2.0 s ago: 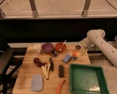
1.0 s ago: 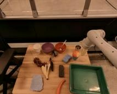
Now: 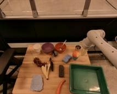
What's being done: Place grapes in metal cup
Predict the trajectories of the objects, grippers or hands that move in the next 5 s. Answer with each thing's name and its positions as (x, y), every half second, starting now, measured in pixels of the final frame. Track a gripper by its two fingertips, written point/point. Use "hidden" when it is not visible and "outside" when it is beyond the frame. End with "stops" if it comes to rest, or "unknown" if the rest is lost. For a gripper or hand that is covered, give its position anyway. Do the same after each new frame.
robot's right gripper: (81, 55)/(79, 44) (78, 53)/(73, 43) (69, 52)/(62, 43) (61, 52)/(51, 46) (53, 55)/(41, 53) (48, 57)/(36, 58) (47, 57)/(34, 57) (47, 57)/(34, 57) (43, 56)/(31, 59) (42, 59)/(31, 61) (41, 62)/(34, 64)

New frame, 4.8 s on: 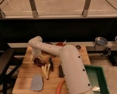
bunch of red grapes: (40, 63) (39, 62) (42, 60) (49, 55) (54, 51) (55, 51) (58, 50) (68, 46) (74, 44) (76, 42) (76, 42)
robot's right gripper: (42, 61)/(33, 63) (40, 63)/(36, 64) (38, 57)/(37, 57) (46, 51)/(46, 51) (54, 49)/(53, 49) (54, 49)/(53, 49) (58, 47)/(57, 47) (69, 45)/(69, 44) (77, 41)/(76, 40) stops

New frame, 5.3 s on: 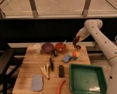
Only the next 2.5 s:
bunch of red grapes: (76, 41) (77, 41) (78, 44) (78, 45) (78, 46) (78, 47)
robot's right gripper: (78, 40)/(78, 39) (79, 39)/(79, 39) (80, 42)/(79, 42) (81, 46)/(78, 41) (80, 50)/(76, 41) (81, 51)/(77, 42)

